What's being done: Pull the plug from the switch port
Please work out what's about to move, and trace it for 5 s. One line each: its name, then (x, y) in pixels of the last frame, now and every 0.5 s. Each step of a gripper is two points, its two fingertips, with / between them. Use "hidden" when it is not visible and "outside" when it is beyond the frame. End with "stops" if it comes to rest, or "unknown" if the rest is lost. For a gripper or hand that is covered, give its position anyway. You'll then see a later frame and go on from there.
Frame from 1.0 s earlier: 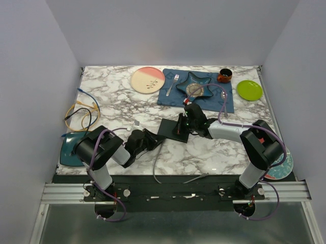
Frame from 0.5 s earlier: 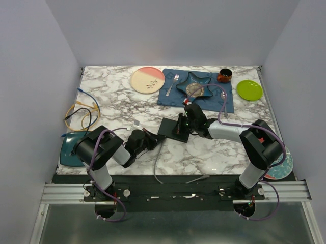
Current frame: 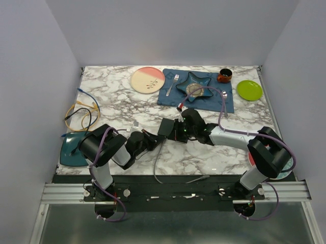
grey ethernet cable: (171, 171) (170, 171) (168, 171) (167, 171) (151, 154) (108, 116) (105, 100) (121, 102) stops
robot's left gripper: (164, 137)/(164, 137) (163, 138)/(163, 138) (162, 142)/(162, 142) (160, 141)/(160, 141) (149, 113)/(149, 113) (92, 80)/(92, 80) (80, 85)/(88, 70) (98, 90)/(107, 78) (141, 117)/(147, 113) (154, 116)/(154, 116) (162, 123)/(162, 123)
robot's right gripper: (169, 137)/(169, 137) (170, 142)/(170, 142) (167, 138)/(167, 138) (170, 131)/(170, 131) (179, 123)/(180, 123) (184, 127)/(185, 127) (184, 128)/(185, 128) (187, 127)/(188, 127) (196, 137)/(196, 137) (196, 137)/(196, 137) (193, 133)/(193, 133)

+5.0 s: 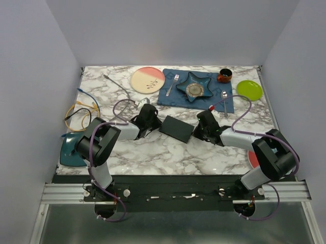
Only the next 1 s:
robot's left gripper: (162, 123)/(162, 123) (161, 135)/(161, 135) (151, 132)/(159, 128)
robot's right gripper: (193, 133)/(193, 133) (196, 136)/(196, 136) (200, 132)/(203, 132)

